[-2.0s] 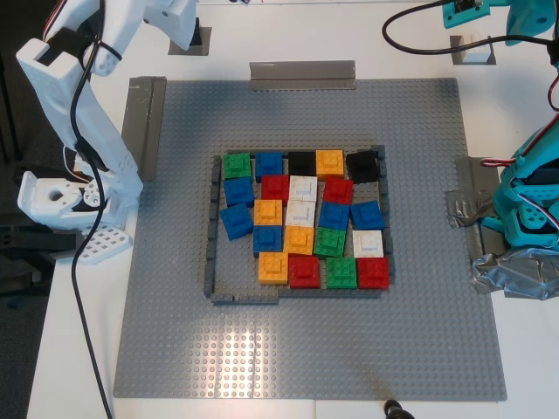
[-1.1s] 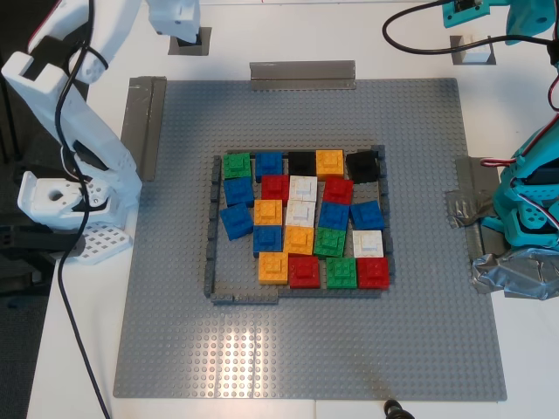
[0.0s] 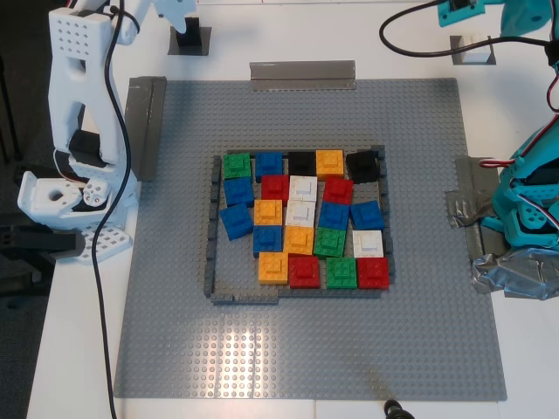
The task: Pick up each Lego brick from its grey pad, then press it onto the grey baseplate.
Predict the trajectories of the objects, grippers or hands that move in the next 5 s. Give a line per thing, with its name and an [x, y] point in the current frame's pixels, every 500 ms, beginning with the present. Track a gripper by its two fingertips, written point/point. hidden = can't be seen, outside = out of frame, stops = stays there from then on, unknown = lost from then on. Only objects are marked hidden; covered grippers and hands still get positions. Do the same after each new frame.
black Lego brick: [189, 32] [189, 32] [189, 32] [189, 32] [189, 32] [187, 30] [184, 23] [180, 34] [185, 73] [200, 127] [198, 172]
robot's left gripper: [501, 41]/[501, 41] [491, 27]/[491, 27] [493, 25]/[492, 16] [478, 43]/[474, 20] [477, 34]/[473, 11] [474, 46]/[470, 24] [475, 48]/[473, 33] [475, 48]/[473, 34] [476, 50]/[475, 40] [476, 52]/[476, 46] [477, 37]/[474, 30]
robot's right gripper: [185, 34]/[185, 17] [191, 30]/[191, 11] [192, 35]/[192, 17] [192, 34]/[192, 17] [191, 34]/[191, 27] [192, 28]/[192, 22] [190, 23]/[191, 16] [183, 32]/[185, 24] [181, 68]/[186, 60] [193, 124]/[200, 117] [187, 172]/[197, 169]

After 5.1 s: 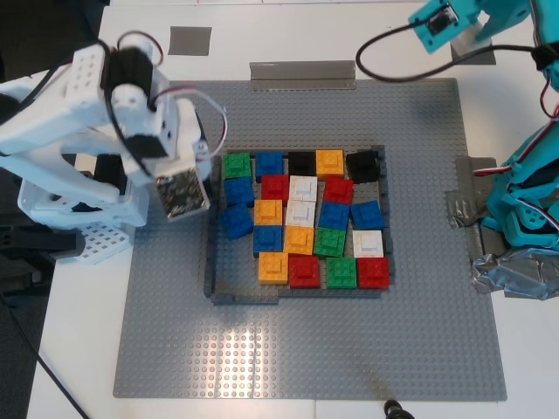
black Lego brick: [197, 182] [210, 215] [223, 249] [232, 272] [235, 277] stops
robot's left gripper: [474, 40]/[470, 33] [452, 62]/[446, 56] [423, 63]/[417, 56] [420, 99]/[413, 93] [419, 102]/[414, 95] [412, 114]/[403, 112] [401, 138]/[393, 138] [394, 162]/[385, 163] [390, 170]/[381, 171] [379, 176]/[370, 177] [372, 181]/[364, 182]
robot's right gripper: [185, 181]/[195, 178] [216, 222]/[226, 220] [213, 255]/[223, 255] [221, 271]/[231, 271] [222, 274]/[231, 274] [223, 278]/[237, 278] [226, 270]/[243, 271] [221, 263]/[238, 263] [226, 221]/[247, 219] [221, 159]/[242, 152] [204, 74]/[205, 73]

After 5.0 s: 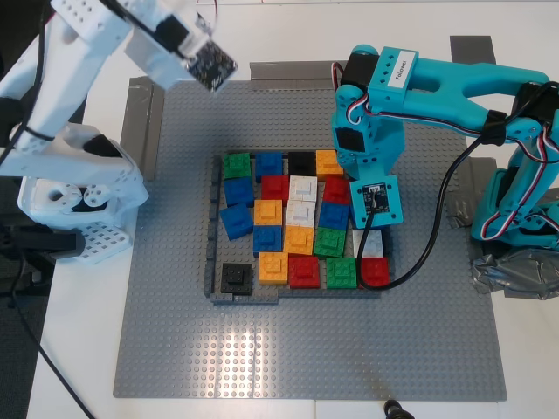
red Lego brick: [338, 191] [338, 191] [336, 190] [332, 189] [328, 188] stops
robot's left gripper: [372, 181]/[364, 182] [369, 181]/[360, 181] [373, 186]/[364, 187] [369, 187]/[360, 187] [355, 191]/[347, 191] [360, 192]/[352, 193] [366, 196]/[357, 196] [370, 193]/[351, 194] [341, 148]/[320, 145] [451, 14]/[451, 14] [508, 35]/[508, 35]
robot's right gripper: [204, 74]/[205, 73] [200, 47]/[201, 47] [194, 50]/[194, 50] [191, 52]/[192, 52] [195, 47]/[195, 46] [197, 49]/[197, 48] [196, 47]/[196, 47] [201, 51]/[201, 51] [192, 54]/[192, 53] [184, 56]/[184, 55] [180, 60]/[180, 60]

